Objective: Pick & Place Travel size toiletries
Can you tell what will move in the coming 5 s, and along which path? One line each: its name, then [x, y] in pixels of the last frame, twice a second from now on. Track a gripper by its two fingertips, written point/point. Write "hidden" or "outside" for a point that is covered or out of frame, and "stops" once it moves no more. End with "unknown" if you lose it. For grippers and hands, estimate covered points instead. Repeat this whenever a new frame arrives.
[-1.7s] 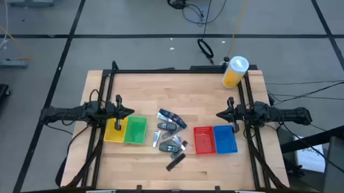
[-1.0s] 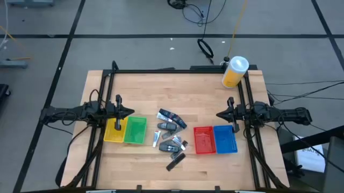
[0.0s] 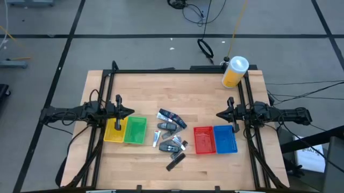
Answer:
dark grey bottle: [167, 127] [167, 127] [167, 127] [167, 127] [167, 127] [167, 127] [167, 127] [167, 125] [187, 126] [215, 130] [223, 136]
robot's left gripper: [135, 111]/[135, 111] [135, 111]/[135, 111] [135, 110]/[135, 111] [134, 105]/[134, 105] [156, 116]/[156, 116] [164, 130]/[164, 130] [165, 130]/[165, 130] [164, 130]/[164, 130] [165, 130]/[165, 130] stops
robot's right gripper: [216, 116]/[216, 116] [216, 116]/[216, 116] [217, 115]/[217, 115] [214, 120]/[214, 120] [185, 132]/[185, 131] [169, 132]/[169, 124] [168, 131]/[169, 124] [167, 127]/[168, 121] [187, 126]/[189, 120] [229, 139]/[231, 134] [229, 140]/[233, 135]

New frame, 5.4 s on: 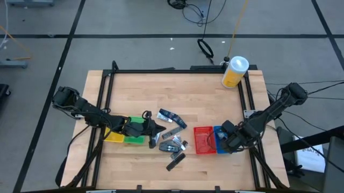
robot's left gripper: [167, 128]/[167, 129] [167, 131]/[167, 131] [159, 132]/[160, 138] [158, 135]/[161, 139] [158, 136]/[160, 139] [161, 135]/[162, 137] [156, 131]/[160, 137] [153, 133]/[156, 137] [154, 132]/[156, 136] [157, 125]/[157, 126] [136, 121]/[137, 121]
robot's right gripper: [224, 140]/[230, 134] [202, 136]/[205, 127] [184, 143]/[185, 135] stops

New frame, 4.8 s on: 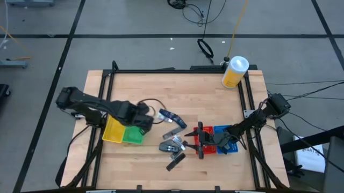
dark navy tube: [168, 114] [168, 114] [168, 114] [168, 114] [168, 114] [168, 114] [168, 113] [162, 113] [151, 115] hidden hidden
robot's left gripper: [140, 117]/[141, 117] [139, 128]/[140, 129] [138, 129]/[142, 131] [157, 119]/[160, 125] [177, 117]/[178, 124] [167, 108]/[168, 115] [167, 107]/[167, 114] [167, 108]/[167, 112] [155, 113]/[155, 115] [116, 131]/[118, 133] [110, 137]/[112, 138]

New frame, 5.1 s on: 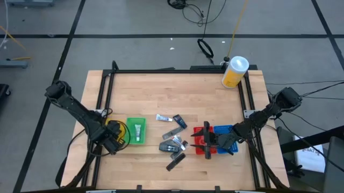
white toothpaste tube: [179, 143] [179, 143] [179, 143] [179, 143] [179, 143] [179, 143] [177, 141] [175, 139] [173, 134] [171, 133] [160, 133]
robot's left gripper: [111, 137]/[113, 138] [110, 137]/[113, 138] [117, 130]/[123, 136] [151, 123]/[154, 132] [168, 124]/[170, 132] [168, 127]/[169, 135] [168, 128]/[169, 136] [169, 129]/[170, 137] [172, 131]/[172, 137] [172, 133]/[172, 134] [156, 133]/[156, 133]
robot's right gripper: [190, 144]/[190, 136] [190, 144]/[190, 136] [190, 144]/[190, 136] [190, 144]/[190, 135] [184, 143]/[185, 135] [174, 145]/[175, 138] [177, 145]/[178, 140] [176, 138]/[176, 137] [172, 132]/[173, 131] [173, 133]/[173, 131] [182, 139]/[182, 129]

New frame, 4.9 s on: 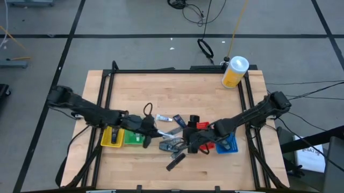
white toothpaste tube: [166, 135] [133, 129] [133, 130] stops
dark grey bottle: [169, 147] [169, 147] [169, 147] [169, 147] [169, 147] [164, 141] [163, 138] stops
grey wrapped comb: [170, 142] [170, 142] [170, 142] [170, 142] [170, 142] [164, 136] [161, 132] stops
robot's left gripper: [163, 135]/[163, 135] [126, 128]/[126, 129] [128, 124]/[129, 126] [129, 117]/[135, 124] [159, 139]/[160, 148] [161, 151]/[161, 156] [165, 155]/[165, 159] [171, 162]/[171, 164] [168, 170]/[167, 171] [169, 171]/[169, 172] [173, 170]/[173, 170]
robot's right gripper: [181, 138]/[182, 129] [180, 138]/[181, 128] [180, 138]/[181, 128] [180, 138]/[181, 128] [179, 164]/[176, 155] [169, 153]/[169, 145] [169, 150]/[168, 141] [178, 170]/[175, 161] [175, 165]/[174, 155] [170, 161]/[170, 152] [176, 162]/[175, 152]

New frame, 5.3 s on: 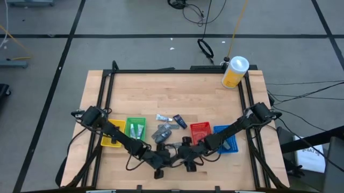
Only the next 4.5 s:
robot's left gripper: [168, 165]/[167, 165] [166, 160]/[166, 160] [170, 160]/[170, 160] [171, 157]/[171, 157] [172, 156]/[172, 156] [172, 157]/[172, 157] [172, 157]/[172, 158] stops
robot's right gripper: [179, 163]/[178, 154] [176, 163]/[175, 154] [174, 158]/[175, 151] [173, 159]/[175, 153] [174, 163]/[175, 156] stops

